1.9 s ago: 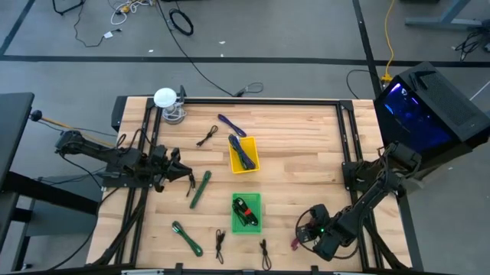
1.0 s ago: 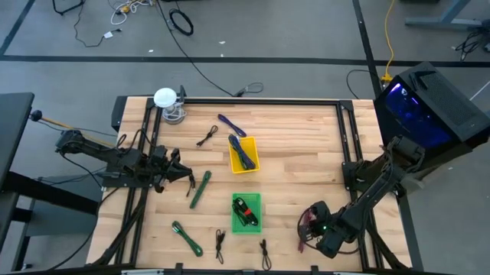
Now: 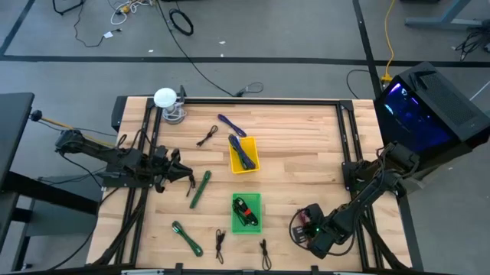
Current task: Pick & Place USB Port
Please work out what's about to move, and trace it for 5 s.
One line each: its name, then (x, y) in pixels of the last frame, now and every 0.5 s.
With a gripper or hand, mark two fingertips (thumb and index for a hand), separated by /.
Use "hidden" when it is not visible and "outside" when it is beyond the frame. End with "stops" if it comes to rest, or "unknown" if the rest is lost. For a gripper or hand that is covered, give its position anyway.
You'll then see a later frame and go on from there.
maroon coiled cable: (302, 228) (286, 207) (261, 174) (251, 150) (246, 144) (243, 148) (243, 150) stops
robot's left gripper: (193, 171)/(192, 173) (193, 170)/(192, 172) (193, 169)/(192, 171) (193, 167)/(192, 169) (193, 165)/(192, 167) (192, 164)/(191, 166) (192, 163)/(192, 165) (192, 163)/(192, 164) (192, 162)/(192, 163) (189, 129)/(190, 131) (208, 116)/(208, 118)
robot's right gripper: (305, 229)/(305, 228) (288, 211)/(289, 211) (259, 175)/(259, 175) (251, 147)/(251, 147) (244, 144)/(244, 144) (244, 146)/(244, 146) (246, 147)/(246, 147) (243, 151)/(246, 148) (234, 126)/(237, 122) (229, 139)/(229, 135) (246, 158)/(244, 152)

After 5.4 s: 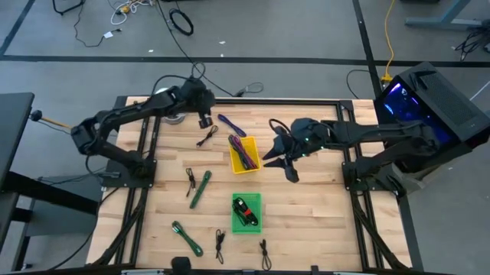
dark blue coiled cable: (232, 125) (232, 125) (232, 125) (232, 125) (232, 125) (232, 121) (231, 112) (233, 123) (236, 143) (238, 150) hidden
human hand: outside (186, 273)/(184, 267) (200, 262)/(195, 257) (207, 264)/(204, 259) (208, 264)/(205, 257) (203, 267)/(205, 259) (199, 268)/(202, 260) outside outside outside outside
robot's left gripper: (214, 105)/(214, 107) (216, 116)/(216, 117) (224, 113)/(223, 119) (226, 119)/(224, 128) (227, 119)/(226, 124) (225, 120)/(225, 120) (217, 110)/(217, 110) (217, 121)/(217, 121) (220, 141)/(220, 141) (225, 140)/(225, 140) (230, 146)/(230, 146)

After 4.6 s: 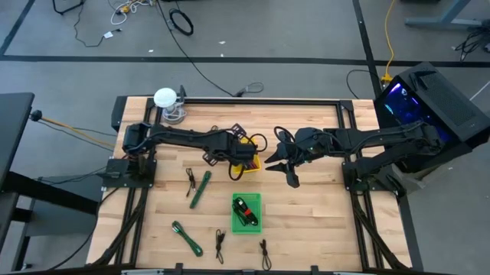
robot's left gripper: (226, 140)/(226, 140) (232, 147)/(231, 147) (234, 148)/(232, 151) (223, 140)/(220, 145) (208, 138)/(209, 144) (201, 136)/(204, 140) (207, 132)/(211, 135) (207, 136)/(211, 139) (206, 137)/(210, 140) (203, 136)/(203, 137) (196, 137)/(196, 137)

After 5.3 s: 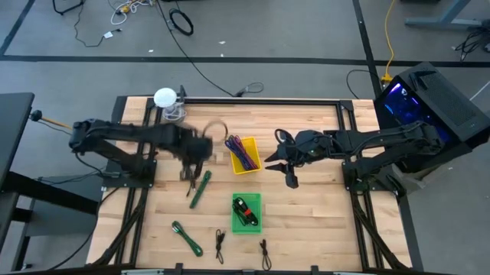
black USB cable: (196, 154) (213, 175) (229, 197) (236, 204) (240, 208) stops
robot's left gripper: (197, 160)/(197, 161) (209, 183)/(208, 183) (229, 191)/(228, 191) (239, 203)/(239, 203) (240, 208)/(240, 208) (243, 207)/(240, 209) (245, 200)/(241, 202) (222, 177)/(221, 181) (186, 162)/(189, 165) (190, 176)/(194, 178) (193, 179)/(197, 180)

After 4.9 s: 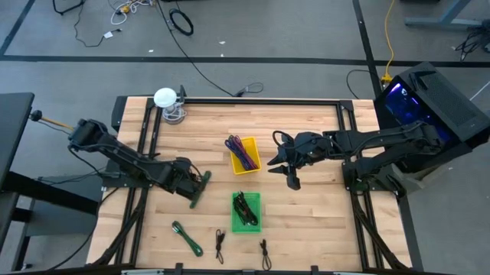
robot's left gripper: (191, 179)/(195, 179) (193, 176)/(197, 177) (192, 178)/(196, 178) (191, 180)/(197, 180) (192, 182)/(199, 183) (183, 188)/(186, 194) (188, 181)/(187, 186) (195, 182)/(194, 185) (194, 184)/(193, 187) stops

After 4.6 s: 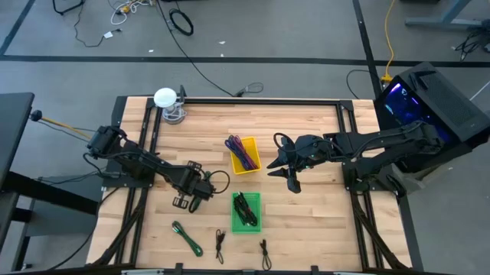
black USB cable: hidden hidden hidden (240, 194) (242, 203) (243, 204) (245, 204) (250, 203) stops
robot's left gripper: (191, 185)/(190, 188) (193, 185)/(193, 185) (205, 175)/(205, 175) (242, 195)/(242, 195) (245, 208)/(245, 208) (245, 207)/(245, 207) (243, 206)/(245, 207) (239, 199)/(243, 203) (211, 195)/(214, 198) (202, 197)/(204, 200) (199, 196)/(202, 198)

